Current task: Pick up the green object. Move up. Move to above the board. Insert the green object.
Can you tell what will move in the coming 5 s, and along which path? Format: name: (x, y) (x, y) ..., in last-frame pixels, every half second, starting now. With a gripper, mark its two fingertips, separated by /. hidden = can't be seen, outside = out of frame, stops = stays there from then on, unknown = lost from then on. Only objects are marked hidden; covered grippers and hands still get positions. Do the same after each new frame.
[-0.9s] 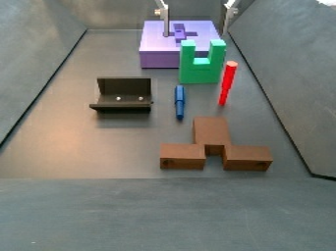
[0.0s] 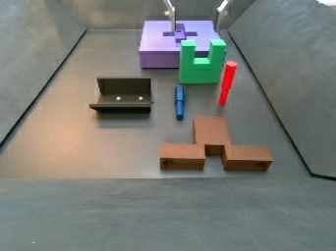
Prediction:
green U-shaped block: (202, 63) (202, 63) (202, 63) (202, 62) (202, 62) (202, 61) (204, 59) (206, 57) hidden hidden hidden
gripper: (172, 30)/(212, 31) (163, 33)/(198, 33) (165, 43)/(199, 43) (167, 52)/(200, 52) (177, 55)/(192, 55) (178, 55)/(193, 54) (179, 56)/(194, 55) (183, 57)/(198, 56) (183, 30)/(200, 29) outside outside

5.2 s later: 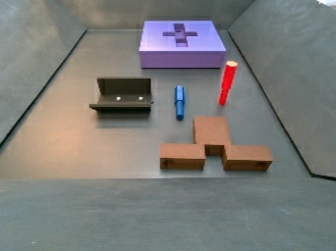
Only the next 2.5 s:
green U-shaped block: hidden hidden hidden hidden (183, 17) (182, 28)
gripper: outside outside outside (161, 2)/(174, 3) (163, 8)/(176, 9) (163, 20)/(175, 20)

